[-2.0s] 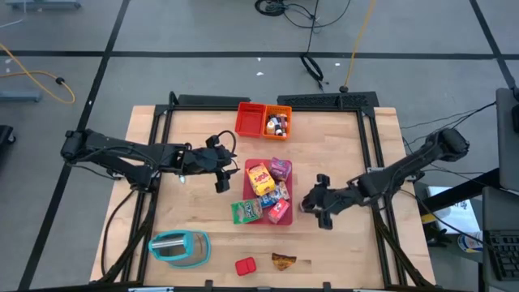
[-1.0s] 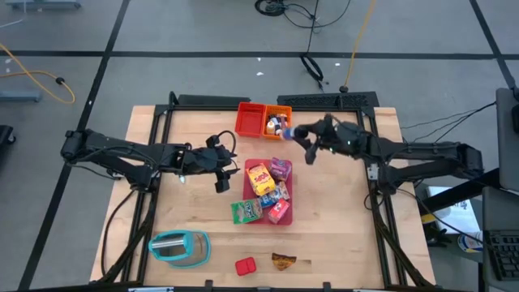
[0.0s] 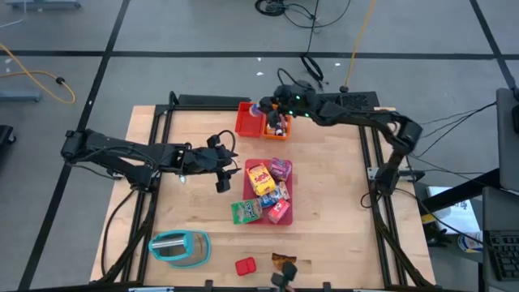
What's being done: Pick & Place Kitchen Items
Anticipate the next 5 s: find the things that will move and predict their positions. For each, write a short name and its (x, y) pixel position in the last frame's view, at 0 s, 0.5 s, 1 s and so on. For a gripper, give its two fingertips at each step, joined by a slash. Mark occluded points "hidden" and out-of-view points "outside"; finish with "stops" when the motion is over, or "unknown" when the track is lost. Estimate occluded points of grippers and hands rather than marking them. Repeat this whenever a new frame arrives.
purple bottle with black cap: (257, 109) (255, 114) (255, 117) (253, 119) (247, 118) stops
robot's left gripper: (239, 155)/(242, 168) (240, 155)/(243, 168) (240, 155)/(243, 168) (240, 155)/(243, 168) (237, 156)/(240, 169) (213, 153)/(219, 164) (181, 157)/(193, 161) (181, 165)/(193, 167) (175, 173)/(187, 175) (174, 178)/(186, 178) (178, 179)/(187, 179)
robot's right gripper: (259, 107)/(264, 100) (256, 112)/(261, 106) (254, 114)/(260, 107) (253, 116)/(258, 108) (250, 118)/(255, 109) (252, 136)/(256, 125) (259, 169)/(259, 156) (258, 169)/(258, 155) (267, 165)/(269, 150) (280, 166)/(282, 151) (282, 166)/(284, 151)

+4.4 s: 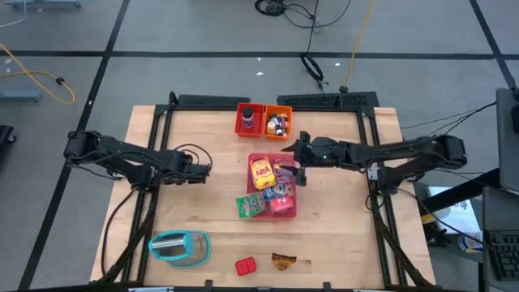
robot's left gripper: (174, 180)/(185, 180) (176, 179)/(187, 178) (184, 176)/(186, 176) (209, 152)/(211, 153) (245, 126)/(247, 127) (262, 115)/(263, 116) (279, 105)/(280, 106) (279, 105)/(281, 106) (278, 104)/(282, 107) (271, 117)/(275, 123) (256, 133)/(258, 142)
robot's right gripper: (279, 165)/(281, 151) (281, 167)/(283, 153) (282, 164)/(284, 150) (283, 159)/(287, 145) (284, 151)/(289, 138) (285, 145)/(291, 133) (286, 147)/(292, 135) (285, 146)/(291, 134) (285, 146)/(291, 134) (286, 147)/(292, 135) (282, 177)/(282, 164)

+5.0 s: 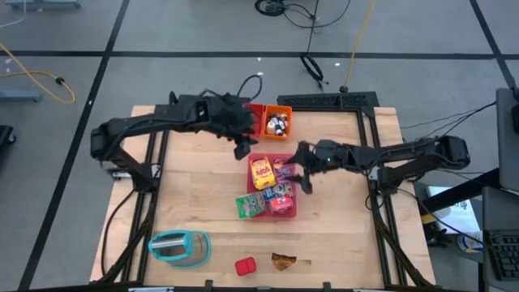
brown snack packet: (283, 261) (283, 261) (283, 261) (283, 261) (283, 262) (281, 264) (283, 244) (283, 204) (280, 178) (278, 170) (277, 167)
robot's left gripper: (256, 133)/(258, 142) (252, 140)/(255, 149) (252, 141)/(255, 150) (251, 141)/(254, 151) (251, 145)/(254, 154) (252, 152)/(254, 162) (254, 159)/(255, 169) (263, 162)/(263, 173) (272, 158)/(272, 170) (276, 155)/(276, 167) (277, 153)/(278, 165)
robot's right gripper: (282, 177)/(282, 164) (294, 228)/(288, 213) (296, 255)/(289, 240) (296, 266)/(290, 250) (285, 271)/(280, 256) (283, 265)/(283, 264) (287, 245)/(287, 245) (289, 202)/(289, 202) (286, 175)/(286, 175) (282, 167)/(282, 167) (281, 164)/(281, 164)

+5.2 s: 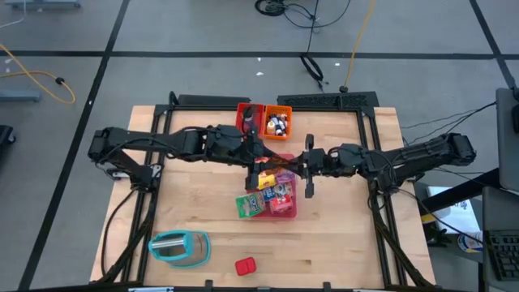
brown snack packet: (277, 166) (277, 166) (277, 168) (271, 146) (266, 123) (265, 101) (265, 89) (259, 94) (253, 103) (253, 106) (253, 108)
robot's left gripper: (280, 157)/(281, 165) (282, 162)/(282, 162) (282, 160)/(282, 160) (277, 149)/(277, 149) (264, 121)/(264, 121) (261, 96)/(261, 96) (262, 83)/(262, 83) (260, 84)/(260, 84) (258, 89)/(258, 89) (259, 95)/(259, 95) (258, 95)/(259, 96)
robot's right gripper: (280, 164)/(280, 164) (280, 165)/(280, 165) (280, 166)/(280, 164) (281, 171)/(282, 161) (285, 180)/(286, 169) (287, 193)/(287, 182) (288, 198)/(288, 187) stops

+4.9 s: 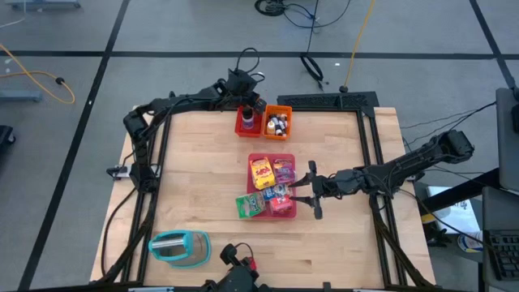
robot's left gripper: (258, 95)/(259, 96) (260, 98)/(262, 100) (261, 143)/(261, 146) (255, 191)/(255, 195) (245, 223)/(245, 227) (247, 235)/(247, 247) (257, 249)/(258, 269) (260, 251)/(258, 272) (258, 247)/(258, 270) (248, 259)/(247, 285) (246, 255)/(248, 279)

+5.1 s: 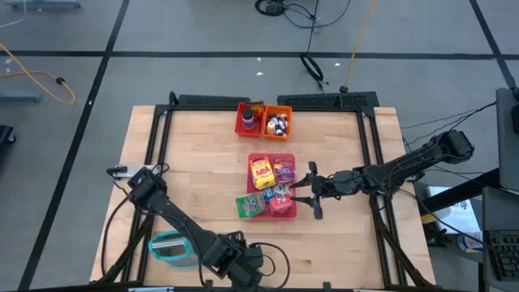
robot's left gripper: (246, 255)/(249, 279) (244, 248)/(249, 271) (242, 251)/(247, 272) (243, 254)/(247, 275) (247, 255)/(249, 277) (247, 248)/(250, 270) (239, 229)/(243, 249) (237, 226)/(242, 242) (240, 230)/(241, 235) stops

